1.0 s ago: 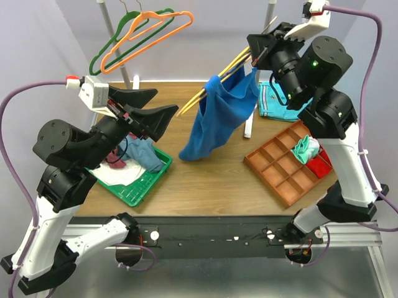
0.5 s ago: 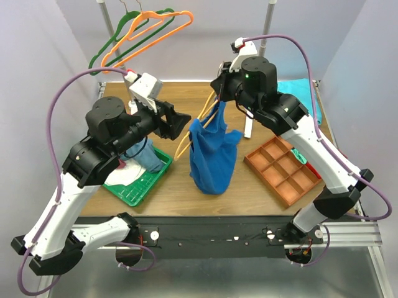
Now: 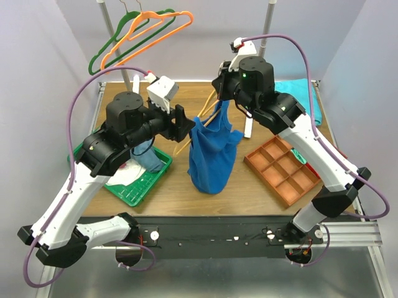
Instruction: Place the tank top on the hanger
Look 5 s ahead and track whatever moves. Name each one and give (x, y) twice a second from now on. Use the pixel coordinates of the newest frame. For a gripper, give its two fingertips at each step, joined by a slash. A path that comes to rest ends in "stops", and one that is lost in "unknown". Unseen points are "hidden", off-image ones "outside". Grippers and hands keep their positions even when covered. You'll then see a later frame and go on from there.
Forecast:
blue tank top: (213, 151) (213, 150) (212, 148) (212, 124) (216, 96) (220, 87) (225, 79) stops
yellow hanger: (201, 119) (201, 117) (203, 116) (209, 88) (217, 58) (225, 49) (232, 40) stops
robot's left gripper: (181, 113)/(195, 123) (190, 123)/(202, 131) (194, 128)/(194, 128) (196, 109)/(196, 109) (200, 77)/(200, 77) (208, 57)/(208, 57) (220, 52)/(220, 52) (223, 54)/(223, 54) (219, 51)/(225, 53) (204, 42)/(228, 48) (199, 102)/(221, 108)
robot's right gripper: (214, 82)/(214, 82) (213, 84)/(213, 84) (206, 85)/(223, 83) (241, 103)/(264, 105) (255, 130)/(275, 136) (253, 139)/(271, 146) (252, 140)/(271, 147) (251, 142)/(269, 149) (250, 144)/(268, 151) (249, 144)/(267, 151) (241, 142)/(260, 147)

